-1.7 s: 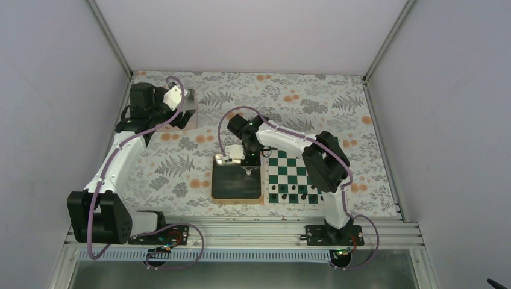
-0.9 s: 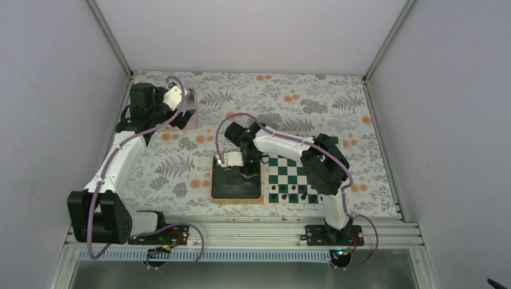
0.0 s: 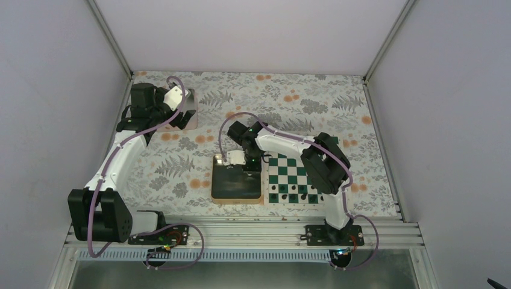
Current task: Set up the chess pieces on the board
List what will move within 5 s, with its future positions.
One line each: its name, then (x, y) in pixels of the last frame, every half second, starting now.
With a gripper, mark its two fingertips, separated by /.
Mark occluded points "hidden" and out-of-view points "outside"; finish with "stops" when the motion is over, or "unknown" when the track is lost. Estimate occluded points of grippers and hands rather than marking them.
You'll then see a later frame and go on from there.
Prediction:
robot's left gripper: (176, 94)/(195, 111) (176, 94)/(195, 111) (176, 94)/(195, 111) (176, 94)/(195, 111) (176, 95)/(195, 112) (176, 95)/(195, 112) (176, 95)/(195, 112) (181, 96)/(198, 114) (186, 106)/(201, 127) (183, 102)/(200, 122) (181, 102)/(198, 120)
robot's right gripper: (249, 172)/(249, 171) (254, 153)/(255, 151) (324, 122)/(325, 120) (333, 139)/(335, 138) (335, 140)/(336, 139) (334, 138)/(335, 137) (332, 140)/(337, 137) (321, 120)/(328, 113) (270, 131)/(273, 120) (243, 168)/(237, 158) (234, 171)/(225, 165)

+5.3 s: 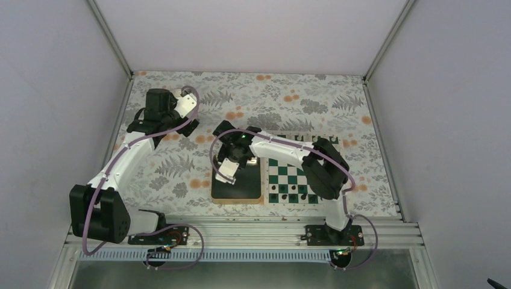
robot's left gripper: (180, 102)/(198, 120) (179, 108)/(198, 125) (181, 107)/(199, 125) (182, 107)/(200, 125) (183, 107)/(201, 125) (185, 106)/(202, 124) (186, 106)/(203, 125) stops
robot's right gripper: (231, 165)/(222, 161) (227, 161)/(218, 159) (227, 162)/(219, 160) (225, 162)/(221, 160) (223, 159)/(222, 159) (227, 157)/(226, 157) (258, 133)/(257, 132) (281, 124)/(280, 124) (281, 135)/(281, 134) stops

